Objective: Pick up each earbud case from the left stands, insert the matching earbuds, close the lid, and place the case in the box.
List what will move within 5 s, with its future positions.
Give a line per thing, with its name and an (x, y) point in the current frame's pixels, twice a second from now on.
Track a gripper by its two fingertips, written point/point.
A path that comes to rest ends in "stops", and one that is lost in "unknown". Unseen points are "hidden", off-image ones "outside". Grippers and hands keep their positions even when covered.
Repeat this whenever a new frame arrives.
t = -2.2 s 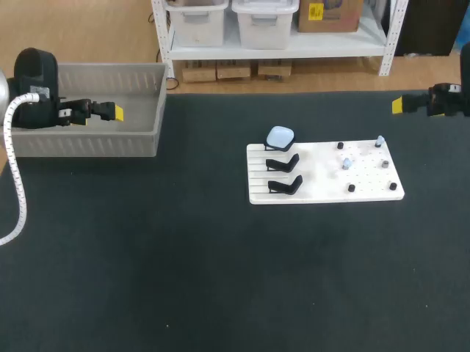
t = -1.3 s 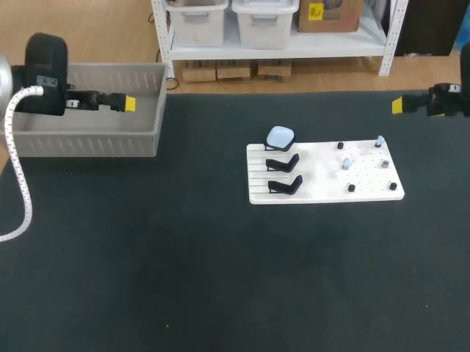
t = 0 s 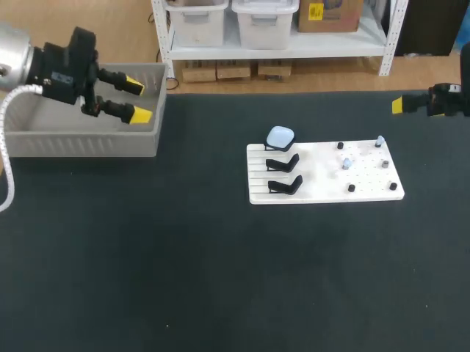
robot's left gripper: (141, 90)/(148, 115) (178, 95)/(181, 126) (204, 98)/(204, 126) (206, 96)/(204, 123) (226, 104)/(226, 131) (244, 112)/(243, 136) (252, 123)/(250, 141) (260, 128)/(258, 146) (266, 129)/(264, 144) (272, 129)/(270, 140) (274, 128)/(271, 142)

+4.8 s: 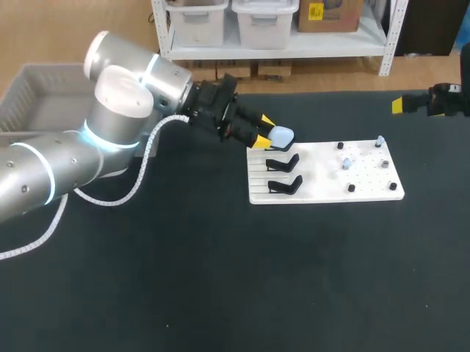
light blue earbud case: (280, 137) (280, 137) (280, 137) (280, 137) (280, 137) (280, 137) (280, 136) (280, 134) (280, 128) (282, 119) (285, 118)
robot's left gripper: (273, 129)/(270, 143) (275, 129)/(272, 143) (273, 131)/(271, 146) (273, 135)/(272, 148) (275, 133)/(275, 146) (276, 133)/(276, 146) (278, 133)/(278, 144) (279, 132)/(279, 140) (278, 127)/(277, 135) (282, 116)/(281, 124) (284, 116)/(283, 125)

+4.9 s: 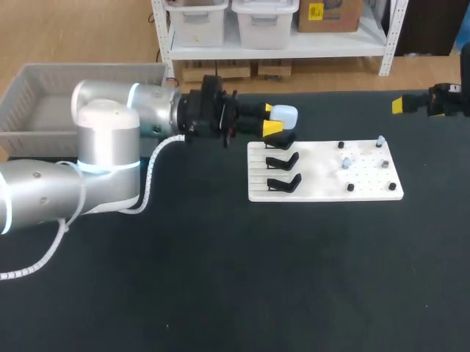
robot's left gripper: (283, 115)/(282, 124) (290, 120)/(290, 128) (293, 123)/(293, 131) (291, 120)/(290, 129) stops
robot's right gripper: (395, 109)/(427, 112) (395, 109)/(427, 112) (395, 109)/(427, 112) (395, 109)/(427, 112) (369, 125)/(401, 120) (330, 137)/(363, 127) (305, 138)/(340, 130) (292, 135)/(328, 127) (292, 132)/(328, 125) (292, 129)/(329, 124) (296, 127)/(333, 122)

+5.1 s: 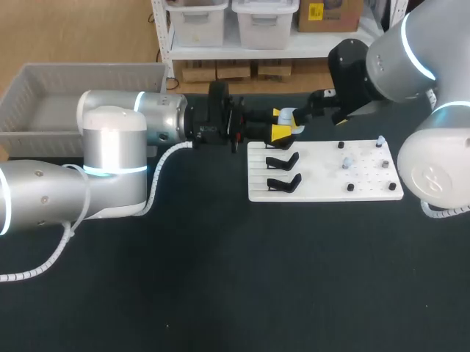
robot's right gripper: (296, 125)/(334, 121) (307, 109)/(344, 98) (354, 120)/(396, 104) (367, 134)/(409, 122) (365, 132)/(407, 121) (372, 138)/(413, 122) (363, 144)/(401, 125) (370, 142)/(394, 131) (373, 145)/(389, 137) (374, 145)/(388, 139) (376, 144)/(389, 139)

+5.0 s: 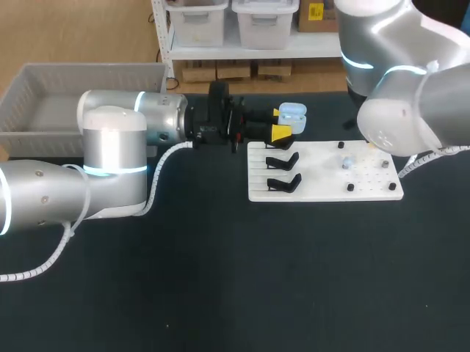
light blue earbud: hidden hidden hidden (374, 114) (376, 114) (373, 103) (346, 100) (327, 97) (320, 97) (312, 98) (304, 99)
robot's right gripper: (376, 144)/(389, 139) (379, 143)/(387, 140) (381, 136)/(388, 132) (378, 123)/(387, 121) (373, 117)/(382, 115) (366, 108)/(375, 106) (346, 101)/(356, 101) (322, 98)/(331, 99) (320, 98)/(329, 99) (311, 98)/(320, 100) (304, 101)/(312, 103)

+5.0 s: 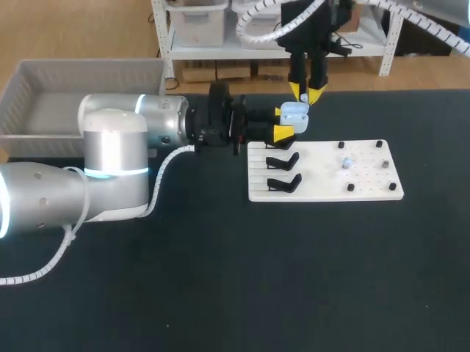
light blue earbud case: (295, 118) (295, 118) (295, 119) (294, 117) (293, 112) stops
light blue earbud: (304, 99) (301, 105) (299, 110) (296, 105) (296, 95) (300, 96) (304, 96) (304, 98) (301, 101) stops
robot's left gripper: (293, 119)/(293, 128) (293, 120)/(293, 129) (294, 120)/(293, 129) (294, 120)/(293, 129) (291, 112)/(291, 121) (294, 104)/(294, 114) (296, 107)/(296, 116) stops
robot's right gripper: (304, 101)/(312, 103) (301, 109)/(308, 112) (299, 112)/(307, 115) (297, 107)/(304, 110) (296, 94)/(303, 97) (302, 92)/(310, 95) (305, 94)/(313, 98) (307, 101)/(315, 104) (302, 102)/(310, 105) stops

